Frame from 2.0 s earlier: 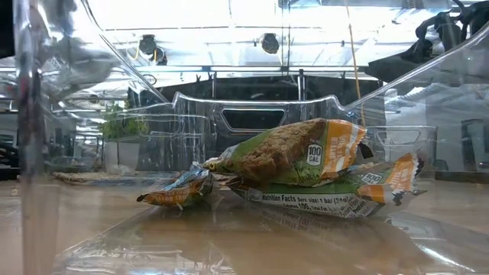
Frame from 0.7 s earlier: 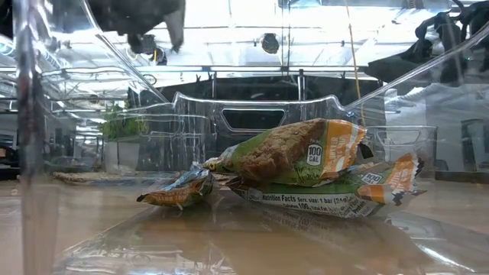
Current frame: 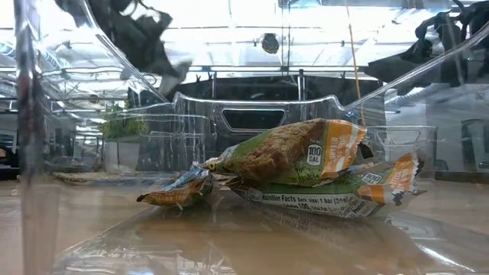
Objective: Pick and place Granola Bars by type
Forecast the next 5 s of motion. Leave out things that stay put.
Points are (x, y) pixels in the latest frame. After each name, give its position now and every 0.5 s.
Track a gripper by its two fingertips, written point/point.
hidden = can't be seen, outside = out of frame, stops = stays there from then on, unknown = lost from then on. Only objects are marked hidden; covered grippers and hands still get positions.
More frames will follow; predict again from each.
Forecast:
silvery granola bar: (173, 80) (176, 142) (177, 148) (178, 150) (178, 150) (177, 154) (176, 160) stops
robot's left gripper: (177, 77)/(177, 76) (181, 126)/(181, 126) (182, 127)/(183, 127) (182, 127)/(183, 127) (182, 127)/(183, 127) (183, 128)/(187, 125) (186, 122)/(195, 114) (188, 69)/(192, 53) (106, 15)/outside outside outside

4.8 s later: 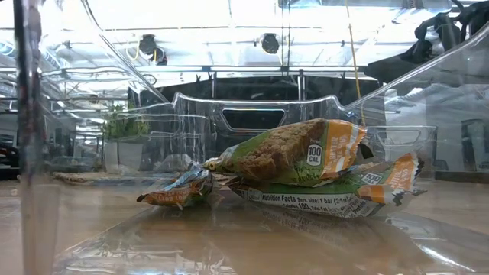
green and purple granola bar: hidden hidden hidden hidden (4, 187) (97, 73) (128, 3) (141, 8) (141, 9) (190, 40) (169, 46)
robot's left gripper: outside outside outside outside outside (85, 109)/(85, 109) outside (168, 3)/(168, 3) (167, 4)/(167, 4) (209, 51)/(209, 51) (183, 22)/(183, 22)

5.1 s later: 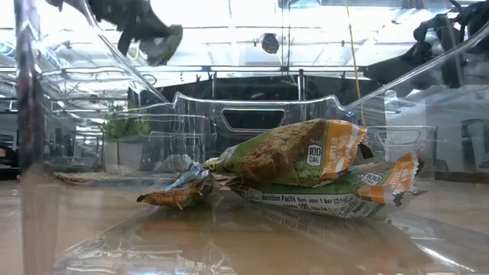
green and purple granola bar: (162, 46) (136, 99) (156, 133) (166, 141) (175, 151) (178, 159) stops
robot's left gripper: (176, 36)/(176, 36) (171, 108)/(171, 108) (172, 120)/(173, 120) (174, 119)/(175, 119) (187, 106)/(190, 103) (185, 105)/(187, 103) (176, 37)/(174, 34) (134, 38)/(131, 35) (114, 39)/(111, 36) (118, 41)/(115, 38) (120, 65)/(117, 62)

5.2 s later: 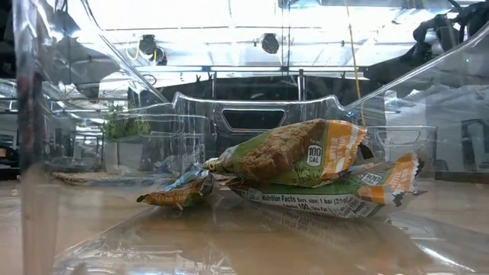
robot's right gripper: (355, 91)/(353, 93) (355, 91)/(353, 93) (355, 78)/(353, 80) (358, 57)/(356, 61) (299, 62)/(302, 63) (259, 114)/(263, 113) (284, 153)/(291, 150) (278, 171)/(288, 168) (283, 171)/(287, 170) (286, 113)/(286, 113) (353, 87)/(353, 87)

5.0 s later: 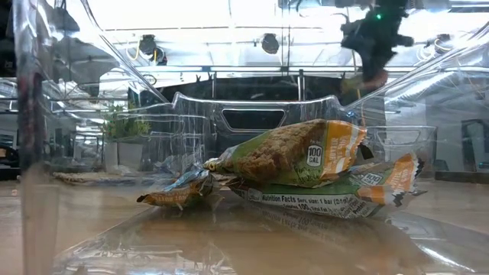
green and red granola bar: (363, 84) (362, 139) hidden hidden hidden hidden hidden hidden hidden hidden hidden
dark green granola bar: hidden hidden hidden hidden hidden hidden hidden hidden hidden (320, 75) (358, 127)
robot's right gripper: (353, 87)/(353, 87) (357, 129)/(357, 129) (346, 135)/(349, 134) (303, 114)/(310, 118) (287, 95)/(292, 96) (304, 156)/(307, 152) (307, 175)/(310, 170) (309, 174)/(309, 173) (302, 146)/(302, 146) (322, 80)/(322, 80) (360, 113)/(360, 113)

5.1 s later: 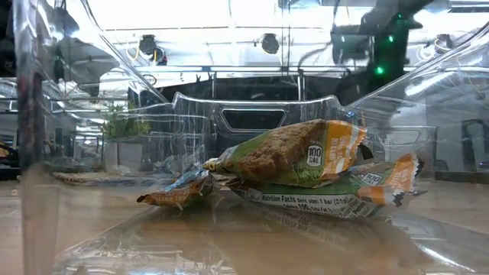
robot's right gripper: (367, 125)/(367, 125) (367, 145)/(367, 145) (355, 145)/(359, 143) (331, 139)/(338, 137) (277, 92)/(282, 96) (243, 91)/(250, 93) (252, 158)/(256, 157) (255, 157)/(255, 157) (244, 97)/(244, 98) (231, 100)/(231, 100) (257, 151)/(257, 151)

